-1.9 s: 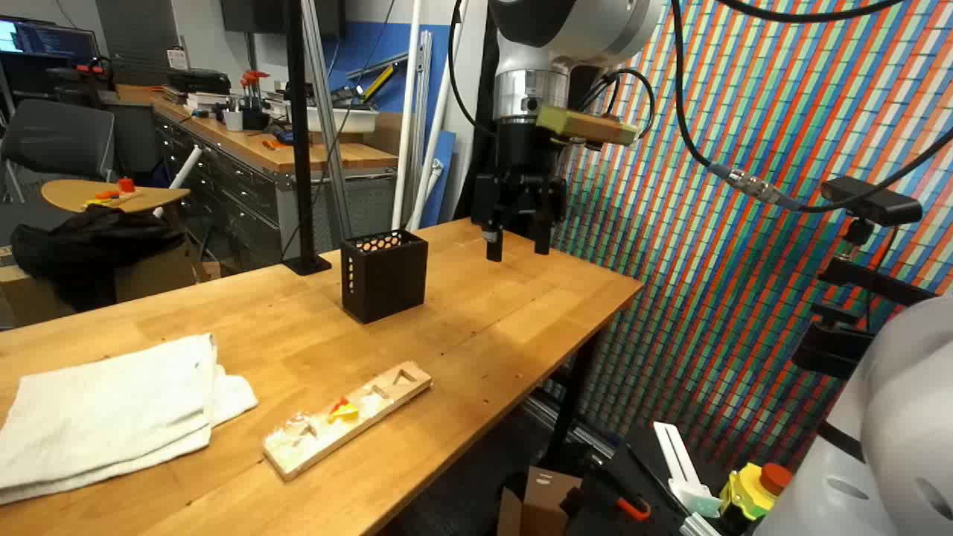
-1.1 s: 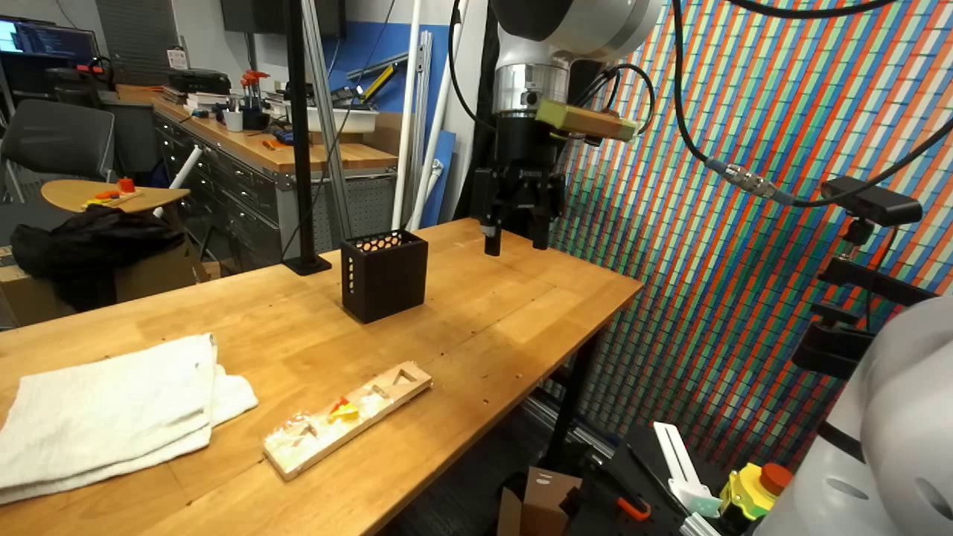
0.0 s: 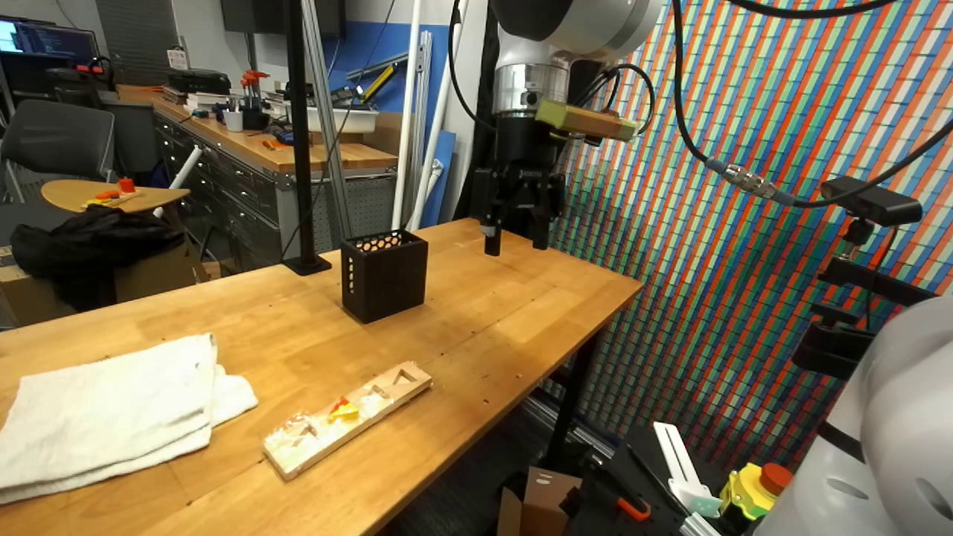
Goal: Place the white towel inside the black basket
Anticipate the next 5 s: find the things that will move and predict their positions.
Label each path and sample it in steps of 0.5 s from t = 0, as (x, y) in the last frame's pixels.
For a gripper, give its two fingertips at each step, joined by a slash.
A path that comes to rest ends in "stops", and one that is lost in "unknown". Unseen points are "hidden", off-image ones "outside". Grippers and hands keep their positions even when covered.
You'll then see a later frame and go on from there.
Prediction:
white towel: (113, 414) (113, 414) (113, 414) (113, 414) (113, 414) (113, 414) (113, 414) (113, 414) (114, 413) (124, 404) (140, 389)
gripper: (540, 247)/(496, 254) (540, 247)/(496, 254) (532, 253)/(489, 261) (452, 259)/(403, 276) (358, 264)/(299, 291) (279, 268)/(215, 302) (218, 294)/(148, 333) (197, 330)/(129, 374) (189, 365)/(123, 412) (187, 374)/(148, 402) (172, 370)/(164, 376)

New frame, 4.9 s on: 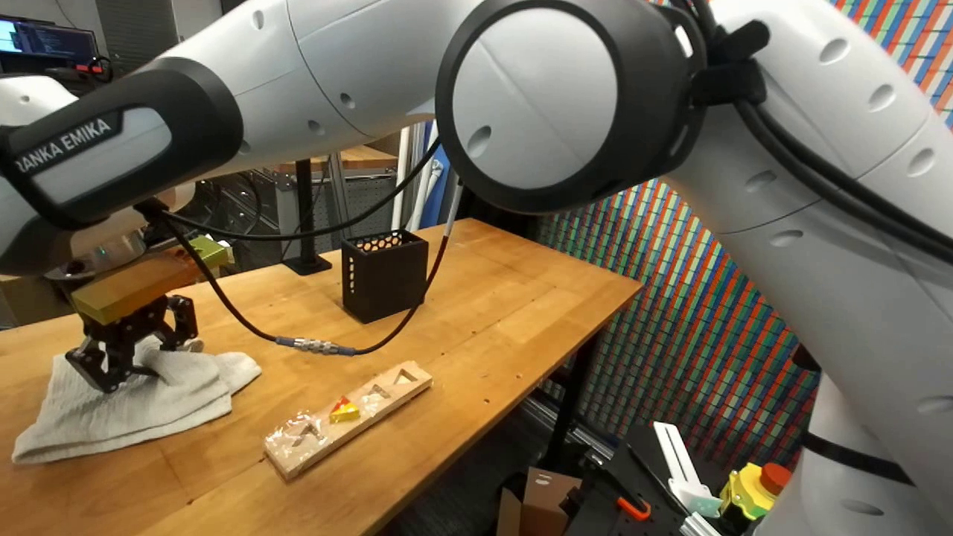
white towel: (131, 398) (201, 333) (270, 269) (340, 207) (393, 199) (406, 207) (403, 212) (391, 223) (378, 243) stops
gripper: (172, 372)/(164, 378) (175, 335)/(175, 335) (238, 255)/(238, 255) (341, 192)/(341, 192) (399, 185)/(399, 185) (411, 196)/(411, 196) (407, 202)/(407, 202) (396, 210)/(396, 210) (388, 237)/(388, 237) (393, 252)/(392, 252) (390, 258)/(390, 259)

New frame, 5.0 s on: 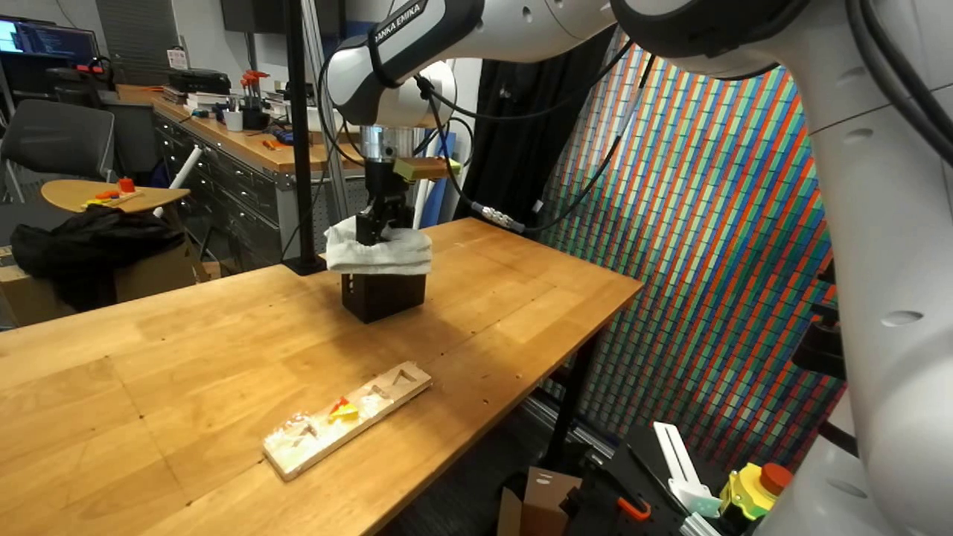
gripper: (390, 258)/(390, 259) (392, 261)/(392, 261) (406, 256)/(397, 258) (421, 240)/(396, 248) (424, 207)/(403, 217) (413, 190)/(405, 194) (408, 200)/(408, 200) (402, 217)/(402, 217) (399, 231)/(399, 232) (403, 246)/(403, 246) (408, 257)/(407, 257)

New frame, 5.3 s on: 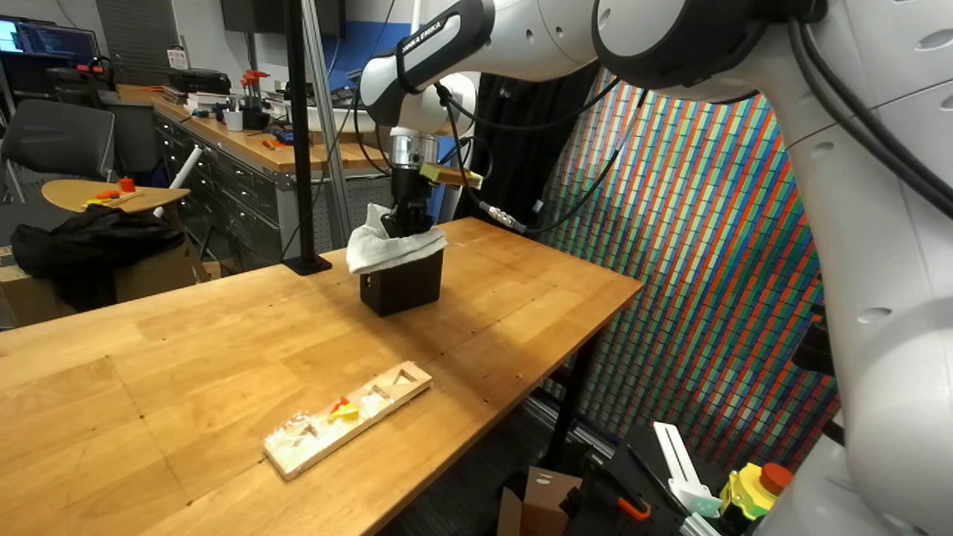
gripper: (409, 264)/(409, 264) (409, 262)/(409, 262) (408, 239)/(408, 240) (412, 211)/(412, 211) (400, 192)/(399, 192) (383, 195)/(382, 195) (378, 190)/(378, 190) (372, 203)/(371, 203) (373, 206)/(372, 206) (372, 211)/(371, 211) (369, 215)/(369, 215)

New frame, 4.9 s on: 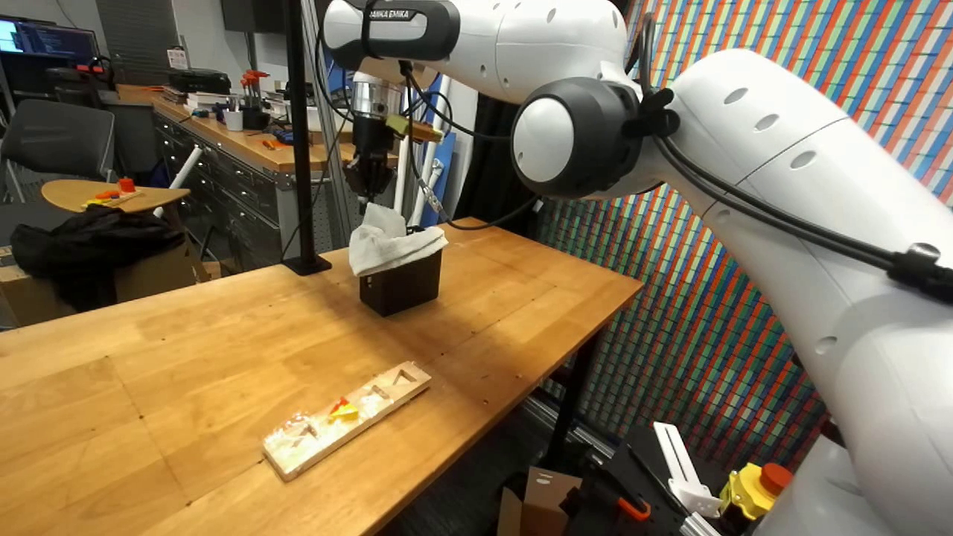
gripper: (369, 215)/(369, 215) (369, 213)/(369, 213) (378, 201)/(377, 201) (382, 208)/(382, 208) (384, 213)/(383, 213) (387, 229)/(386, 229) (392, 242)/(391, 242) (395, 258)/(395, 258) (400, 273)/(400, 273) (402, 262)/(401, 262) (409, 224)/(408, 224)

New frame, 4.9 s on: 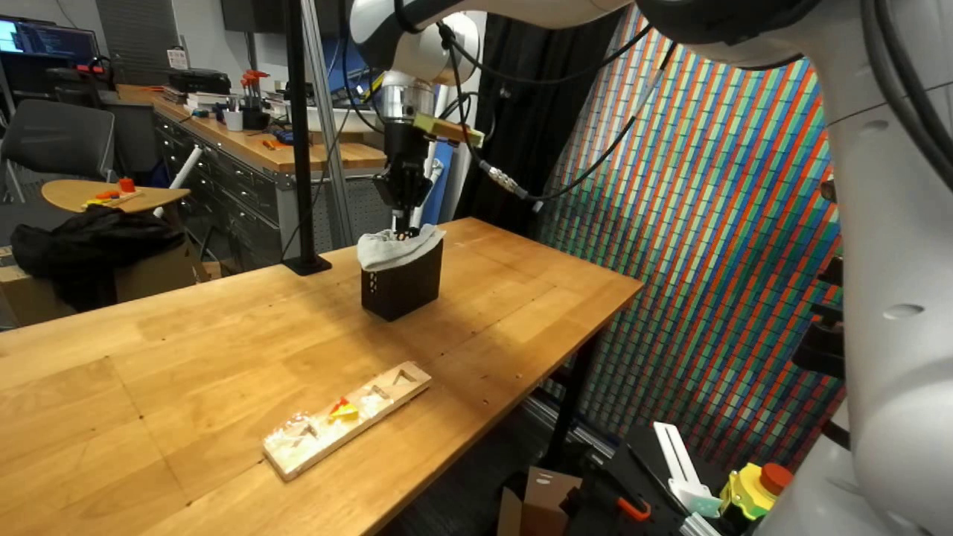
gripper: (406, 231)/(405, 231) (422, 231)/(421, 231) (432, 257)/(432, 257) (433, 264)/(432, 264) (425, 256)/(425, 256) (422, 247)/(421, 247) (420, 234)/(420, 234) (418, 231)/(417, 231) (415, 226)/(414, 227) (404, 229)/(404, 229) (400, 241)/(399, 241)

